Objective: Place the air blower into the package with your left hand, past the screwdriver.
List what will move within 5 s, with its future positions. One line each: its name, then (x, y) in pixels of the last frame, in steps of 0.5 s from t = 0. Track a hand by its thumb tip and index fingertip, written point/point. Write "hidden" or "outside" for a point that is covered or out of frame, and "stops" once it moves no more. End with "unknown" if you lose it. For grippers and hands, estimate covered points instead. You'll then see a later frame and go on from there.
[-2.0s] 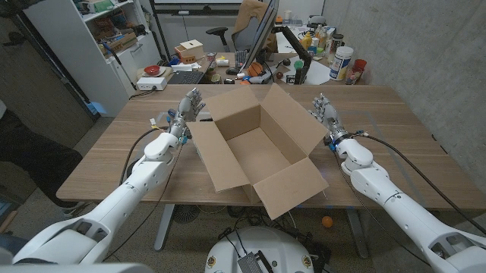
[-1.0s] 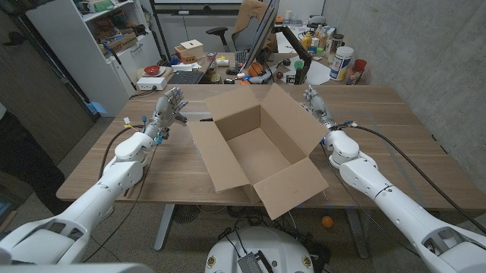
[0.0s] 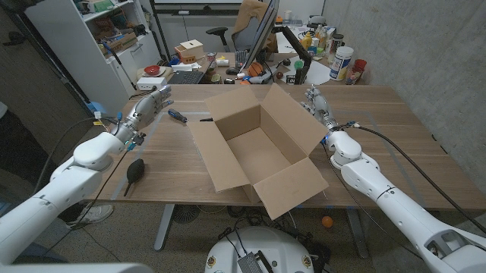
left robot hand: (173, 102)/(169, 86) (152, 96)/(152, 82) (146, 89)/(143, 78) (148, 88)/(140, 78) (137, 96)/(125, 84) (122, 104)/(102, 94) (122, 110)/(96, 99) (132, 117)/(105, 102) (142, 129)/(118, 112) (144, 139)/(121, 122) (144, 147)/(123, 131)
right robot hand: (301, 104)/(308, 90) (299, 101)/(305, 87) (298, 99)/(303, 85) (297, 96)/(302, 83) (294, 93)/(299, 81) (290, 93)/(295, 80) stops

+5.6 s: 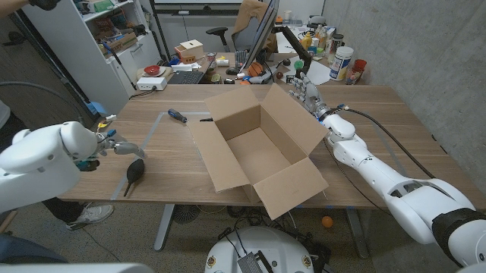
black rubber air blower: (134, 173) (134, 173) (134, 173) (134, 173) (134, 173) (135, 173) (138, 173) (140, 175) (139, 171) (138, 166) (139, 158)
left robot hand: (144, 158)/(125, 142) (144, 163)/(125, 146) (145, 169)/(125, 155) (146, 171)/(126, 159) (147, 173)/(128, 163) (146, 173)/(129, 167) (144, 171)/(132, 170) (143, 169)/(134, 171) (141, 165)/(134, 167) (140, 160)/(134, 162) (141, 152)/(134, 154)

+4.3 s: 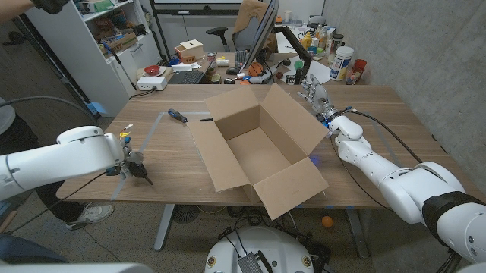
black rubber air blower: (138, 169) (139, 162) (139, 154) (141, 146) (146, 138) (152, 132) (157, 127) (163, 122) (168, 117) (177, 112) (186, 106)
left robot hand: (140, 163)/(134, 165) (141, 155)/(134, 157) (141, 147)/(135, 149) (144, 139)/(138, 141) (149, 131)/(144, 132) (155, 125)/(152, 125) (160, 121)/(159, 119) (165, 117)/(167, 113) (172, 112)/(174, 107) (180, 106)/(182, 101) (190, 101)/(193, 95)

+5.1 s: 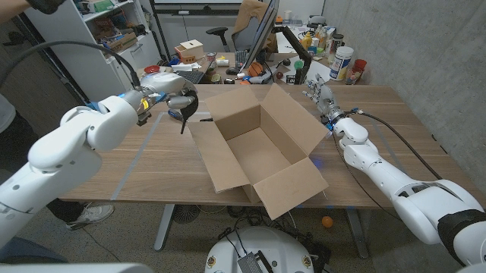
black rubber air blower: (188, 105) (200, 103) (211, 101) (224, 104) (237, 107) (247, 111) (250, 118) (252, 125) (254, 132) (257, 139) (256, 144)
left robot hand: (192, 100)/(195, 94) (204, 97)/(207, 91) (215, 95)/(219, 89) (228, 97)/(232, 91) (242, 100)/(246, 95) (253, 105)/(257, 100) (256, 112)/(259, 106) (258, 120)/(261, 113) (261, 127)/(263, 120) (264, 135)/(266, 127) (264, 140)/(267, 131)

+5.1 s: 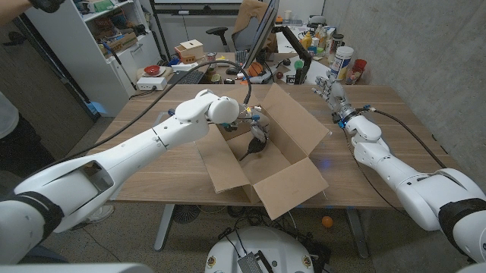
left robot hand: (264, 141)/(267, 132) (262, 143)/(267, 134) (265, 147)/(268, 136) (268, 143)/(272, 134) (268, 139)/(271, 133) (269, 136)/(271, 130) (269, 130)/(271, 123) (269, 121)/(270, 112) (268, 111)/(272, 99) (269, 97)/(270, 83) (268, 84)/(268, 71)

